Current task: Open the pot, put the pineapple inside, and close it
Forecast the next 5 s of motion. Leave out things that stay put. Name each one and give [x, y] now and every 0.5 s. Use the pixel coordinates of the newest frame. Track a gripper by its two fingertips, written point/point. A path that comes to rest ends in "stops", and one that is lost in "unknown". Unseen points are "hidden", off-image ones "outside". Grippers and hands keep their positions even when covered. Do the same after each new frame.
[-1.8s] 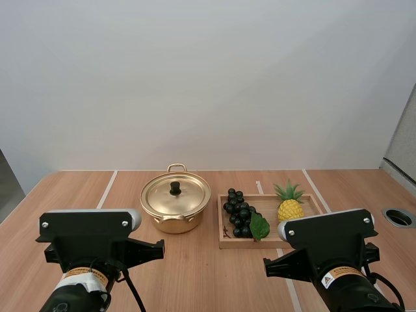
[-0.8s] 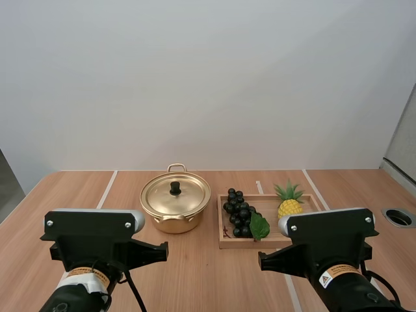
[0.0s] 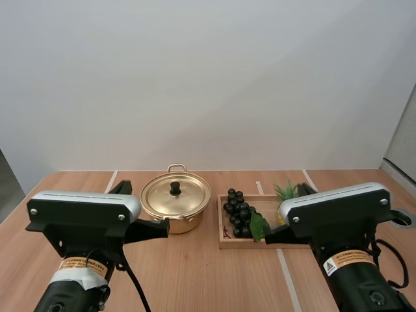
robot's left gripper: [126, 179]/[126, 179] [35, 45]/[35, 45] outside outside [106, 40]/[106, 40] [138, 129]/[138, 129] [156, 160]/[156, 160] [161, 172]/[179, 178] [166, 182]/[186, 189] [166, 180]/[186, 188] [169, 180]/[188, 190]
robot's right gripper: [304, 182]/[304, 182] outside outside outside [361, 58]/[361, 58] [328, 136]/[328, 136] [313, 158]/[313, 158] [304, 172]/[304, 172] [288, 181]/[318, 173] [286, 192]/[316, 185] [283, 204]/[313, 196]

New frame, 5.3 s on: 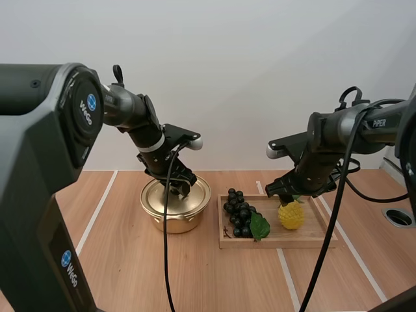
gold pot lid: [176, 194] [176, 194] [176, 194] [174, 184] [164, 121] [142, 0] hidden hidden hidden hidden hidden
yellow toy pineapple: [290, 208] [290, 208] [290, 208] [291, 208] [292, 208] [291, 208] [291, 209] [296, 150] [237, 133] [191, 146] [178, 189]
robot's left gripper: [169, 186]/[188, 195] [171, 186]/[187, 195] [176, 188]/[184, 192] [177, 186]/[184, 189] [173, 121]/[182, 126] outside outside outside outside outside outside
robot's right gripper: [283, 202]/[312, 195] [281, 208]/[310, 201] [279, 210]/[307, 203] [278, 216]/[305, 209] [276, 217]/[303, 211] [275, 221]/[302, 216] [276, 221]/[300, 217] [278, 156]/[304, 150] [212, 97]/[238, 91] [169, 161]/[191, 151] [167, 212]/[186, 200]

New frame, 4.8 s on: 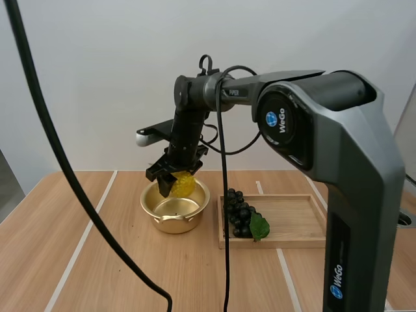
gold pot lid: hidden hidden hidden hidden hidden hidden hidden hidden hidden [168, 136] [169, 174]
yellow toy pineapple: [177, 180] [180, 203] stops
robot's left gripper: outside outside outside outside outside outside outside outside [149, 15]/[161, 21] [169, 126]/[178, 130] [172, 165]/[180, 169]
robot's right gripper: [163, 196]/[183, 185] [168, 220]/[186, 208] [170, 223]/[188, 211] [171, 223]/[189, 210] [170, 221]/[190, 207] [161, 163]/[183, 149] [246, 30]/[282, 15] outside [329, 65]/[329, 65] [306, 120]/[306, 120] [297, 140]/[297, 140]

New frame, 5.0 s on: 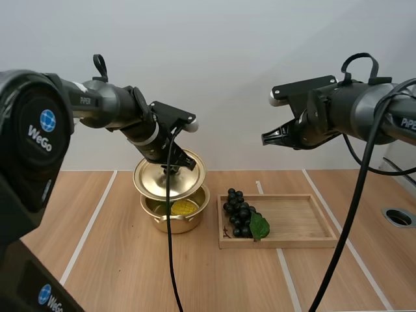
gold pot lid: [169, 174] [172, 192] [174, 194] stops
robot's left gripper: [172, 165]/[180, 169] [174, 182]/[182, 186] [177, 186]/[184, 190] [171, 181]/[192, 192] [165, 80]/[192, 97] [138, 13]/[140, 14] outside [26, 14]/[26, 14] [70, 101]/[70, 102] [100, 183]/[100, 183] [111, 210]/[111, 210]
robot's right gripper: [297, 140]/[297, 140] [297, 143]/[297, 143] [296, 143]/[297, 143] [296, 143]/[297, 143] [295, 147]/[295, 147] [313, 87]/[313, 87] [346, 52]/[346, 52] outside [345, 82]/[345, 82] [316, 174]/[316, 174] [311, 214]/[311, 214]

